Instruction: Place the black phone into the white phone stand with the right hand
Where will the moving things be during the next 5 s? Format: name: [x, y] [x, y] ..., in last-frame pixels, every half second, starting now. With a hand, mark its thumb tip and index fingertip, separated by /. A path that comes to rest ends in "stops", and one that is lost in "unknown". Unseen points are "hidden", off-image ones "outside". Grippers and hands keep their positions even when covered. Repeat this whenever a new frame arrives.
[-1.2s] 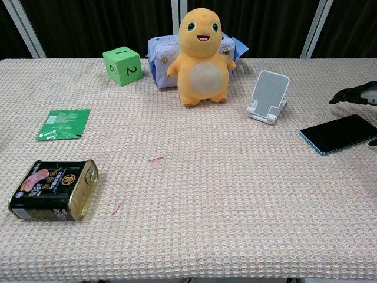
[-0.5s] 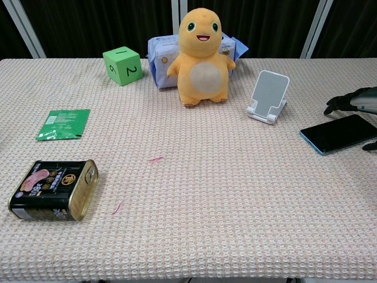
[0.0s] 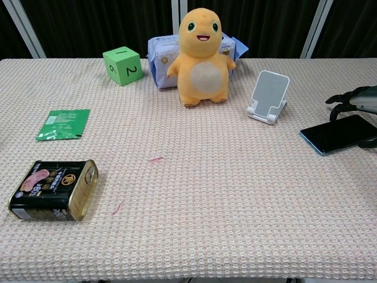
black phone: [340, 134] [340, 136] [344, 129] [350, 115] [334, 66] [299, 41] [290, 58] [281, 67] [276, 71] [275, 77] [274, 81]
right robot hand: [359, 145]/[332, 121] [361, 147]/[333, 123] [364, 139]/[337, 115] [375, 123]/[346, 96] [360, 69]/[326, 42] [325, 35]/[285, 16] [314, 48]/[271, 35] [302, 60]/[262, 45] [297, 64]/[256, 50] [296, 69]/[252, 58] [295, 74]/[249, 64]

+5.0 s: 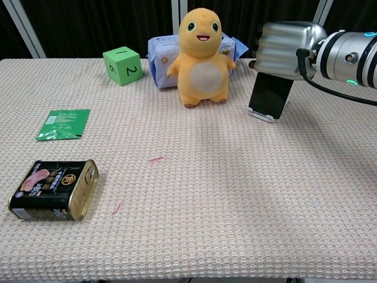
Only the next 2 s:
black phone: [274, 81] [279, 82] [281, 78] stops
right robot hand: [295, 74]/[249, 64] [300, 74]/[247, 65] [307, 72]/[246, 65] [318, 60]/[256, 30] outside

